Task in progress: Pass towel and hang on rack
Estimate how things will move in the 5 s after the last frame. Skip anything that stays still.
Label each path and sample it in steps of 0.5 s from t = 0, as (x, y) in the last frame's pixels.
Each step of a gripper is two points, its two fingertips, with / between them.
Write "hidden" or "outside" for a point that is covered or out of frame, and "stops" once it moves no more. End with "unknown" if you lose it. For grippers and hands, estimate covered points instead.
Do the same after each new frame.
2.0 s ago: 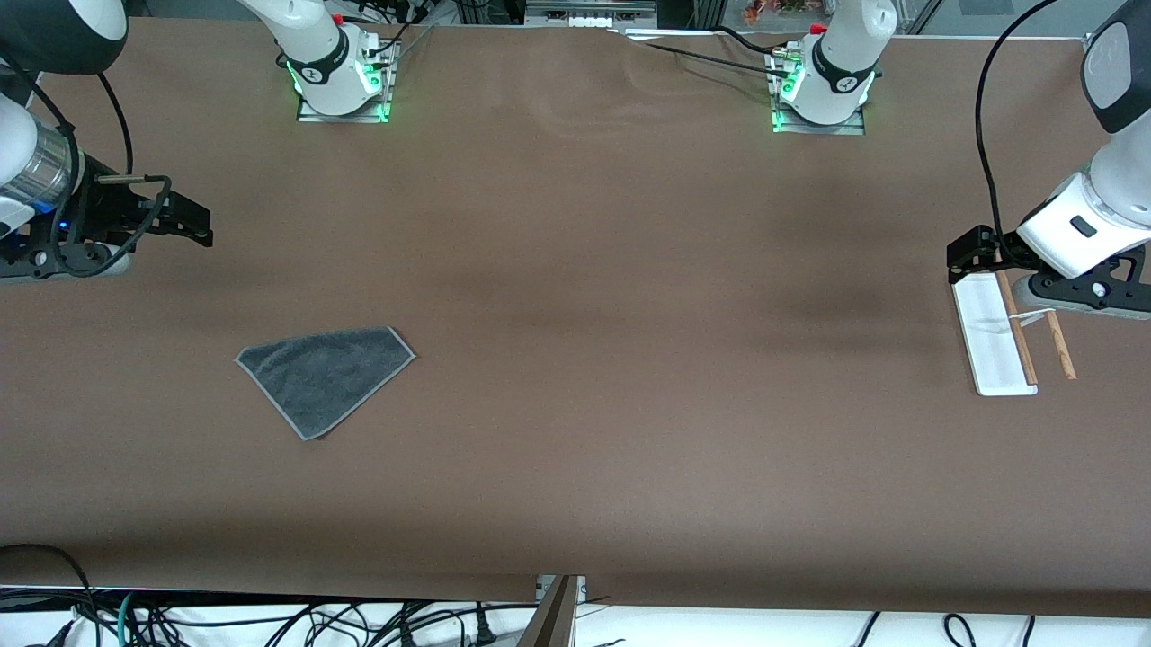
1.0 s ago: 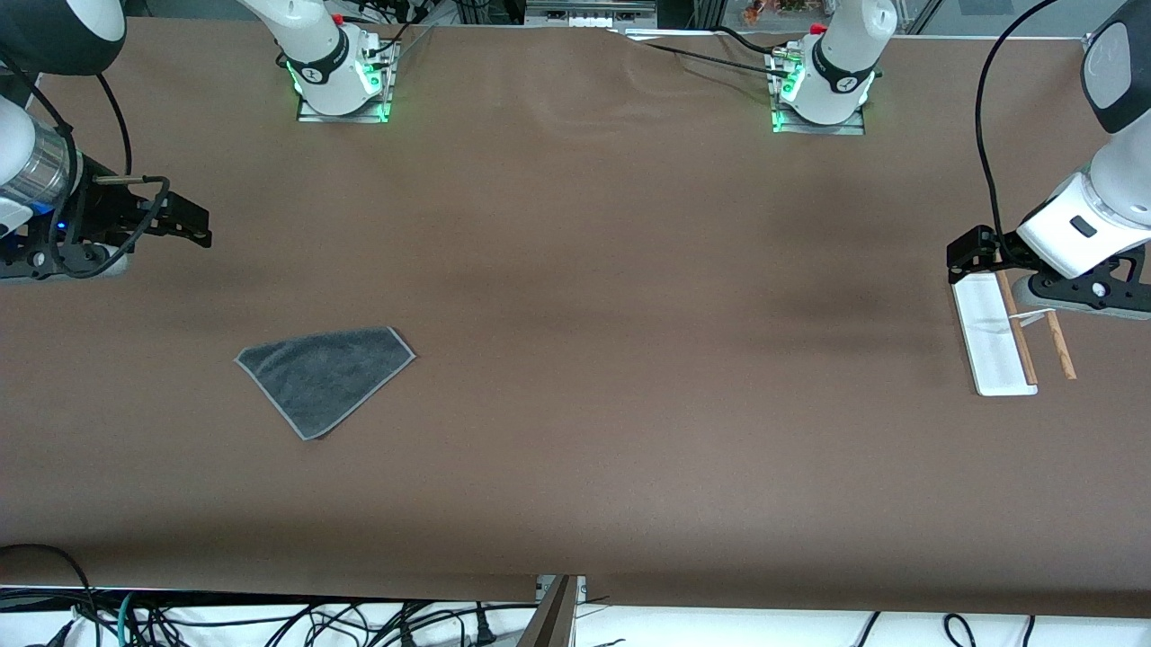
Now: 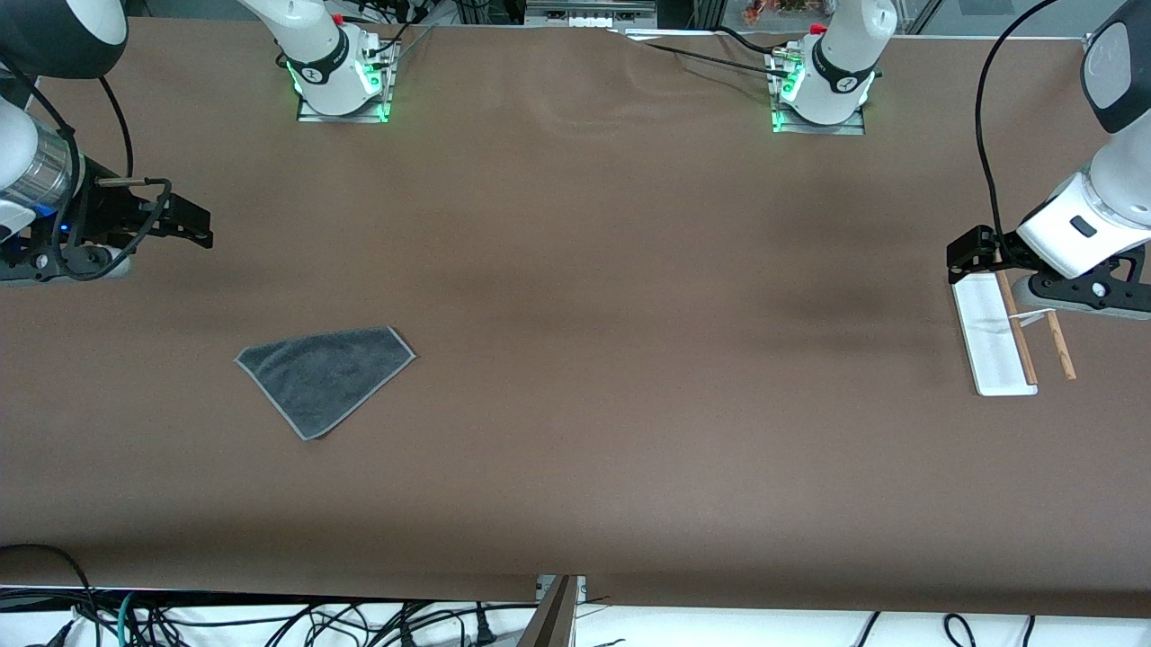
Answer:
robot's right gripper: (135, 246)/(205, 241) (153, 257)/(220, 250) (215, 320)/(271, 297) (262, 410)/(304, 371) (281, 461)/(311, 415) (275, 462)/(302, 417) (285, 459)/(310, 417) (293, 454)/(314, 419) (304, 444)/(314, 428) (314, 430)/(314, 429) (311, 396)/(312, 396)

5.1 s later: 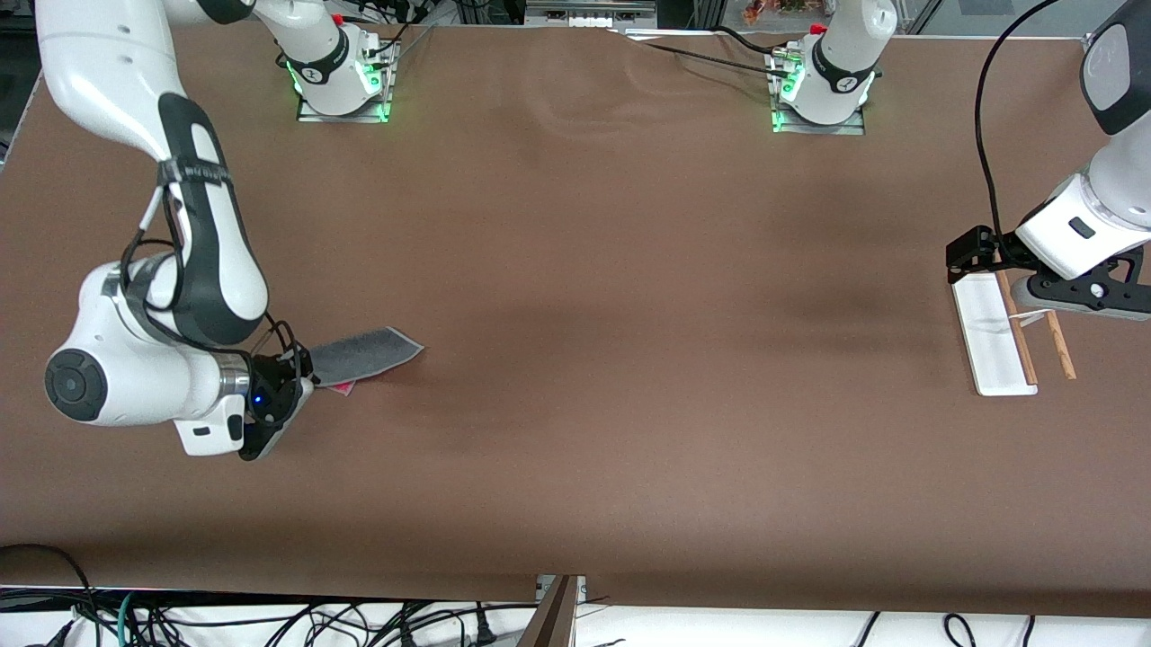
grey and pink towel: (345, 363) (372, 349) (472, 272) (541, 231) (577, 195) (584, 176) (602, 154) stops
robot's left gripper: (954, 271)/(1029, 280) (952, 270)/(1027, 279) (935, 258)/(1003, 272) (901, 238)/(959, 267) (826, 230)/(850, 282) (734, 215)/(734, 273) (671, 205)/(662, 265) (652, 194)/(639, 251) (632, 179)/(616, 232) (621, 190)/(613, 214) (618, 202)/(617, 203)
robot's right gripper: (312, 380)/(313, 379) (343, 307)/(344, 307) (439, 236)/(440, 235) (537, 170)/(538, 170) (566, 136)/(567, 136) (588, 104)/(589, 103) (605, 87)/(606, 86) stops

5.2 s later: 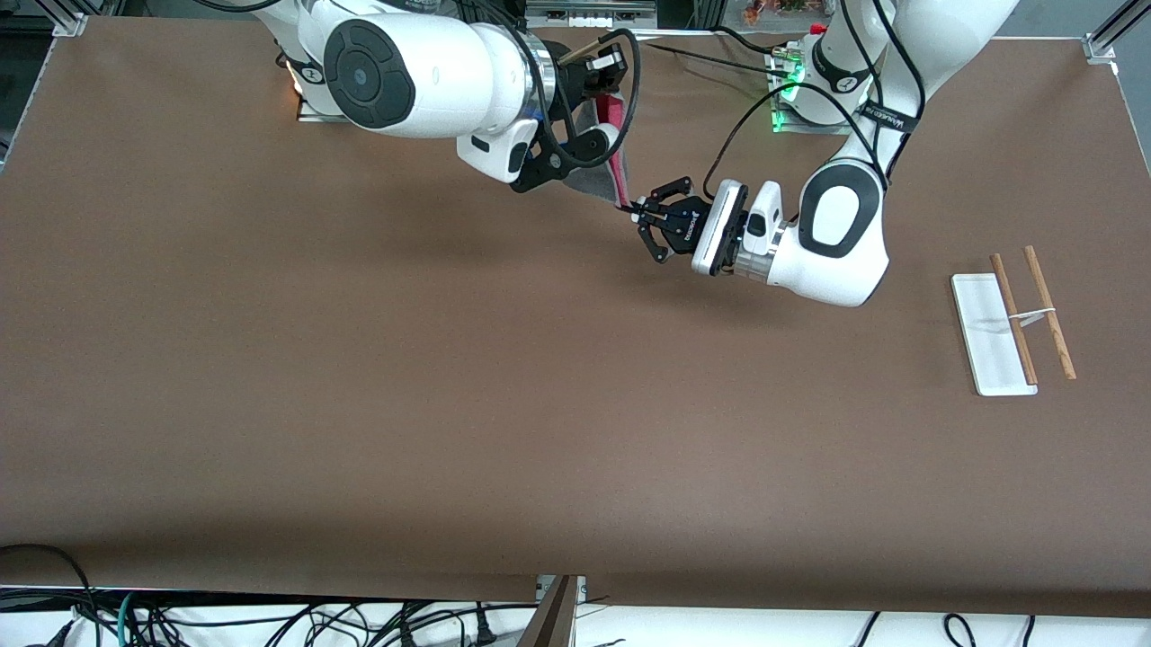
grey and pink towel: (601, 155) (616, 215) (637, 252) (682, 244) (792, 267) (908, 303) (983, 304) (1016, 305) (1035, 306) stops
robot's left gripper: (618, 203)/(618, 204) (619, 203)/(619, 204) (636, 199)/(635, 200) (708, 204)/(708, 205) (836, 227)/(835, 228) (982, 266)/(982, 267) (1056, 257)/(1056, 258) (1115, 255)/(1115, 257) (1145, 249)/(1145, 250) outside (1142, 255)/(1142, 256)
robot's right gripper: (611, 85)/(613, 84) (580, 104)/(618, 85) (449, 188)/(506, 165) (290, 263)/(351, 243) (166, 232)/(235, 219) (127, 233)/(201, 223) (109, 220)/(183, 212) (104, 221)/(178, 215) (111, 227)/(185, 219) stops

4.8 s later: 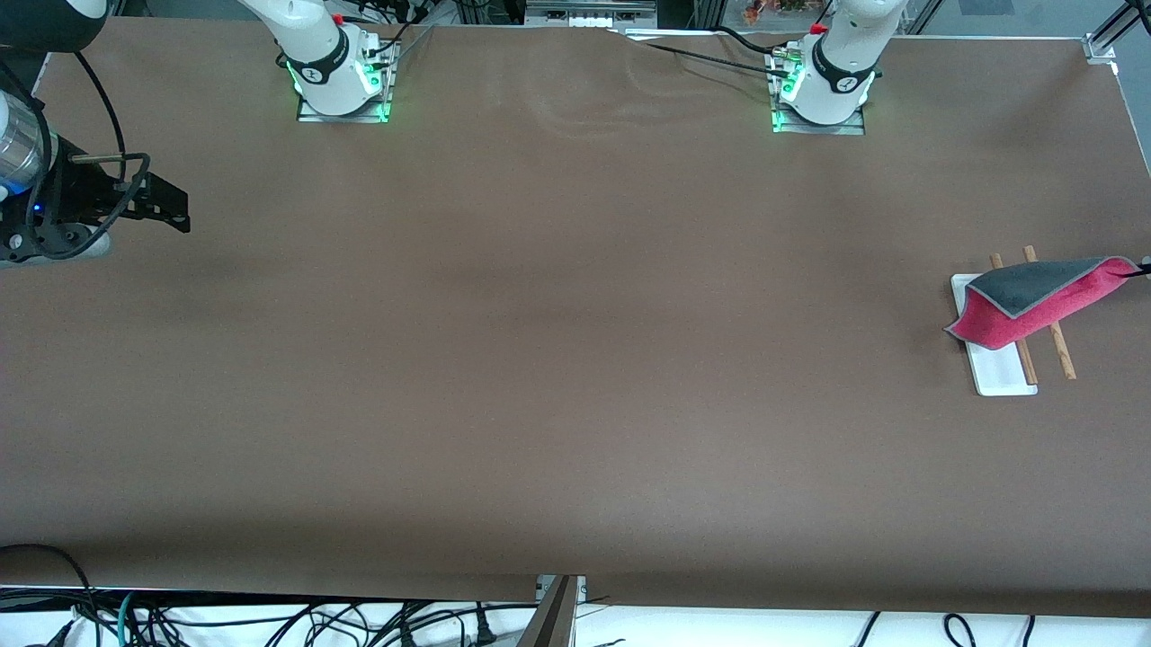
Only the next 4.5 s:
grey and pink towel: (1032, 300) (1027, 302) (1009, 306) stops
robot's left gripper: (1144, 251)/(1145, 252) (1132, 260)/(1133, 262) (1115, 250)/(1127, 285) outside (1149, 242)/outside (1050, 259)/(1081, 313) (960, 253)/(1020, 288) (946, 258)/(1017, 270) (950, 254)/(1019, 260) (957, 253)/(1030, 258)

